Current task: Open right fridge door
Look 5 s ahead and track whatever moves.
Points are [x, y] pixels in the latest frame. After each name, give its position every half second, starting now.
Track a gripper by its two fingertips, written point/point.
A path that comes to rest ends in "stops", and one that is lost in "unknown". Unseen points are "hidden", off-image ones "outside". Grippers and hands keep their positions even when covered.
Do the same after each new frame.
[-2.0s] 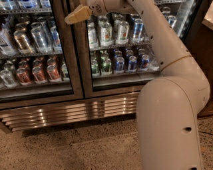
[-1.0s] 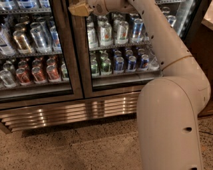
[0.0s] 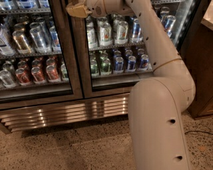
robot gripper: [67, 9]/[69, 7] [67, 9]/[69, 7] [67, 9]/[69, 7] [66, 14]/[68, 6] [64, 19]/[68, 6] [64, 21]/[68, 6] [66, 14]/[69, 5] [67, 7]/[69, 4] [67, 5]/[69, 3] stops

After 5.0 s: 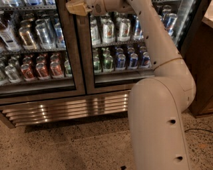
robot gripper: [67, 5]/[69, 4] [66, 7]/[68, 4] [66, 14]/[69, 4] [64, 21]/[70, 3] [63, 15]/[68, 2] [69, 8]/[72, 3] [74, 7]/[76, 5] [81, 10]/[83, 8] [89, 16]/[91, 14] [87, 13]/[89, 10] [88, 8]/[90, 6]

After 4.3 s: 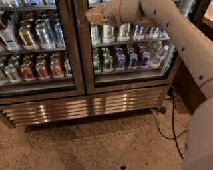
robot gripper: [87, 14]/[89, 12] [87, 10]/[89, 8] [88, 5]/[90, 4] [89, 3]/[91, 1] [89, 3]/[91, 1] [85, 9]/[91, 1] [83, 16]/[92, 0] [84, 11]/[91, 1] [84, 10]/[91, 1] [83, 13]/[91, 0] [82, 15]/[91, 0]

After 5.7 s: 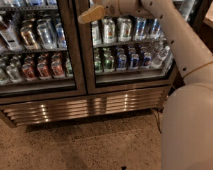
robot gripper: [80, 20]/[92, 2] [77, 21]/[91, 2] [76, 21]/[90, 2] [75, 22]/[90, 2] [75, 22]/[90, 1] [78, 20]/[93, 0] [79, 19]/[96, 0] [73, 21]/[93, 0] [70, 22]/[91, 1] [72, 24]/[90, 4] [74, 25]/[90, 7]

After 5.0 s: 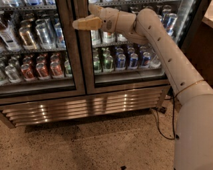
robot gripper: [74, 25]/[90, 7] [75, 21]/[88, 3] [75, 20]/[87, 2] [74, 20]/[86, 3] [74, 20]/[85, 3] [73, 20]/[84, 3] [73, 20]/[83, 3] [73, 21]/[83, 4] [73, 22]/[83, 4] [72, 22]/[83, 4] [71, 18]/[83, 5]

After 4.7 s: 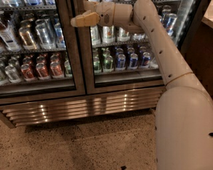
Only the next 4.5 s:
robot gripper: [72, 22]/[83, 4] [70, 17]/[82, 5] [71, 13]/[82, 5] [74, 11]/[82, 5] [76, 8]/[82, 5] [78, 6]/[82, 4] [78, 6]/[83, 3] [77, 7]/[83, 3] [74, 9]/[83, 3] [75, 16]/[83, 3]

